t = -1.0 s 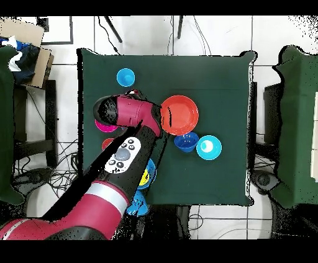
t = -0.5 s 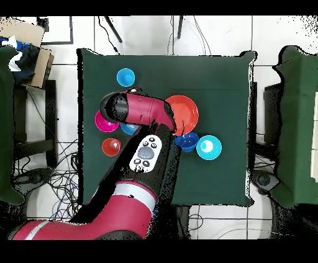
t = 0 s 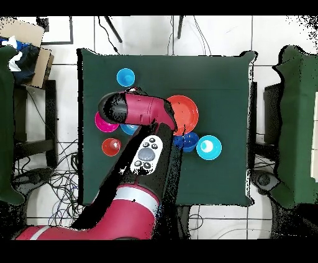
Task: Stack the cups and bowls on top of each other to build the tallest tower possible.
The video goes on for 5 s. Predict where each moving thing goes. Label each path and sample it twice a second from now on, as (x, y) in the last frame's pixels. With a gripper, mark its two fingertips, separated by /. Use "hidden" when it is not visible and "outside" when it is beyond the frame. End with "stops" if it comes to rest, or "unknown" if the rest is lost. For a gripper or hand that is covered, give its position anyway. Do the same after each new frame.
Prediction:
gripper: (143, 94)/(150, 102) (144, 97)/(151, 105) (146, 101)/(152, 109) (145, 104)/(152, 112) (149, 106)/(155, 113) (147, 106)/(154, 114) (148, 109)/(155, 117) (147, 110)/(154, 117) (136, 112)/(143, 119) (126, 116)/(133, 122) (127, 118)/(134, 123)

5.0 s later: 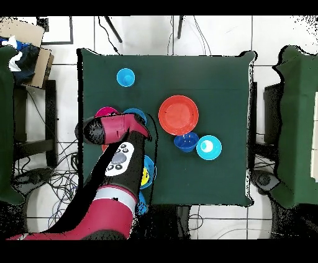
medium blue bowl: (133, 122) (133, 122) (133, 122) (133, 122) (133, 122) (133, 122) (133, 122) (133, 122) (133, 121) (132, 119) (128, 114)
gripper: (127, 118)/(134, 123) (130, 117)/(137, 123) (140, 115)/(147, 121) (149, 109)/(156, 116) (144, 109)/(151, 116) (143, 110)/(150, 116) (142, 114)/(149, 120) (140, 121)/(147, 127) (138, 122)/(145, 127) (137, 120)/(144, 125) (132, 115)/(139, 120)

